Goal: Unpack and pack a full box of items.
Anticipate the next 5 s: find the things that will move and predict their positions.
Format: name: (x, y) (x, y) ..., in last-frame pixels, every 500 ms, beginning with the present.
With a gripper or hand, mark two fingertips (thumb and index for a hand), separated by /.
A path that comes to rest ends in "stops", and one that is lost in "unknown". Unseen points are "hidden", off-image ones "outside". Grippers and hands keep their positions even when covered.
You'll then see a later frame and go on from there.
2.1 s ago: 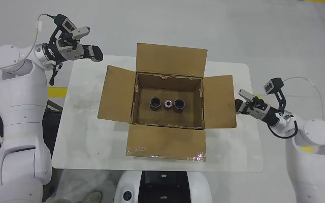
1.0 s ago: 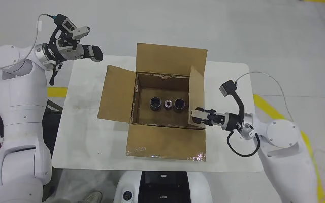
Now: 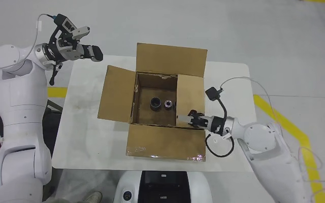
robot's left gripper: (105, 52)/(86, 28) (105, 52)/(86, 28) (105, 52)/(86, 28) (105, 52)/(89, 29) (108, 67)/(105, 48) (123, 67)/(115, 45) (138, 70)/(131, 49) (151, 77)/(150, 57) (153, 79)/(159, 63) (149, 63)/(149, 46) (127, 57)/(121, 35)
robot's right gripper: (177, 117)/(189, 116) (203, 98)/(206, 103) (233, 87)/(233, 95) stops

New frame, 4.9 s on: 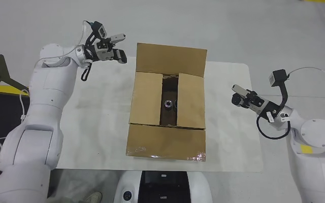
brown cardboard box: (168, 102) (168, 102) (168, 103) (168, 103) (168, 106) (168, 111) stops
robot's left gripper: (129, 56)/(123, 35) (131, 59)/(132, 41) (139, 53)/(143, 39) (145, 51)/(145, 33) (143, 55)/(135, 33) (144, 67)/(135, 45) (146, 75)/(139, 54) (147, 84)/(144, 64) (146, 88)/(147, 70) stops

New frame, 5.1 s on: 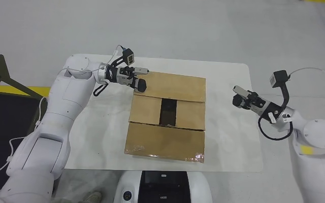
brown cardboard box: (168, 112) (168, 112) (168, 112) (168, 112) (168, 112) (168, 110) (168, 107) (169, 103) stops
robot's right gripper: (235, 87)/(235, 97) (230, 114)/(230, 126) (223, 129)/(224, 140) (217, 130)/(215, 144) (207, 132)/(207, 146) (201, 133)/(195, 150) (207, 120)/(196, 137) (202, 106)/(196, 116) (199, 92)/(195, 106) (202, 84)/(198, 102) (206, 83)/(202, 102)

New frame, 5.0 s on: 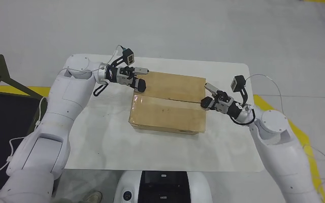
robot's left gripper: (146, 88)/(147, 70) (146, 88)/(147, 70) (148, 84)/(149, 67) (139, 80)/(133, 62) (125, 82)/(112, 65) (122, 79)/(110, 63) (122, 76)/(102, 60) (118, 89)/(98, 77) (113, 92)/(97, 81) (119, 106)/(105, 94) (120, 105)/(110, 94)

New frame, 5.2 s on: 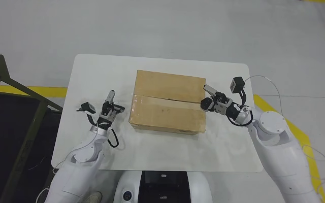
clear tape strip: (115, 97) (115, 97) (115, 97) (112, 97) (105, 96) (93, 95) (86, 92) (81, 88) (86, 76) (102, 62) (139, 68)
robot's left gripper: (121, 103)/(112, 91) (118, 98)/(112, 90) (111, 97)/(106, 92) (104, 97)/(100, 93) (98, 96)/(95, 94) (87, 95)/(85, 94) (83, 93)/(83, 93) (78, 89)/(78, 89) (74, 75)/(74, 75) (103, 64)/(102, 64) (143, 69)/(143, 69)

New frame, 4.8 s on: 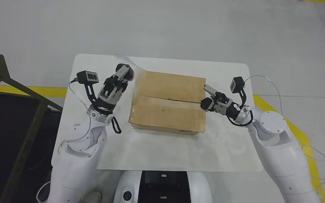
clear tape strip: (129, 65) (153, 75) (156, 88) stops
robot's left gripper: (128, 65)/(128, 65) (165, 76)/(165, 76) (168, 89)/(167, 83) (152, 83)/(145, 79) (115, 78)/(101, 70) (89, 75)/(71, 65) (82, 75)/(59, 65) stops
robot's right gripper: (205, 85)/(202, 103) (205, 85)/(202, 103) (205, 85)/(202, 103) (205, 85)/(202, 103) (205, 85)/(202, 103) (205, 85)/(202, 103) (205, 85)/(202, 103) (205, 85)/(202, 103) (203, 85)/(200, 103) (186, 82)/(186, 97) (180, 83)/(180, 97)

